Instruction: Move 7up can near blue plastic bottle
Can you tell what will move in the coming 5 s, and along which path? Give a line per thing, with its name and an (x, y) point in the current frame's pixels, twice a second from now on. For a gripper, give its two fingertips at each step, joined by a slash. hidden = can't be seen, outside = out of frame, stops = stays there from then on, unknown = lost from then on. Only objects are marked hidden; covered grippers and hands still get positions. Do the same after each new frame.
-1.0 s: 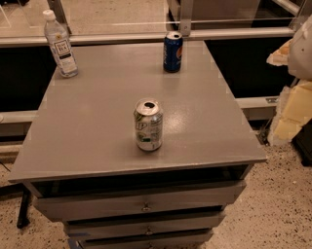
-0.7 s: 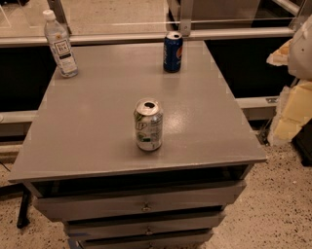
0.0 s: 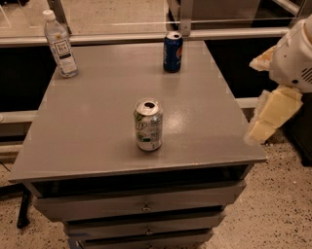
silver 7up can: (148, 125) (148, 125) (148, 125) (148, 125) (148, 125) (147, 116) (147, 106) (143, 92) (138, 77) (125, 72) (113, 64)
robot gripper: (248, 141)/(251, 65) (209, 142)/(219, 71) (177, 145)/(192, 79) (160, 144)/(176, 88) (143, 143)/(161, 97) (141, 130)/(156, 97) (139, 117)/(150, 97) (135, 102)/(147, 83) (130, 87)/(143, 69) (117, 82)/(129, 64) (105, 73)/(116, 56)

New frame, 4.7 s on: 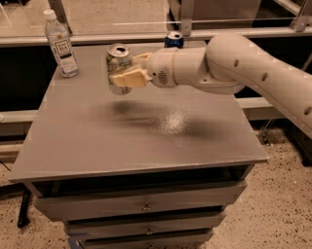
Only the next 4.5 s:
silver 7up can: (119, 69) (109, 61) (102, 58) (96, 56) (90, 55) (87, 56) (85, 56) (83, 57) stops
robot gripper: (111, 79)/(124, 62) (102, 70)/(112, 54) (94, 65)/(105, 50) (88, 62)/(99, 49) (82, 60)/(93, 48) (80, 60)/(90, 48) (77, 61)/(88, 49) (75, 63)/(86, 48) (75, 68)/(87, 44) (77, 72)/(90, 42)

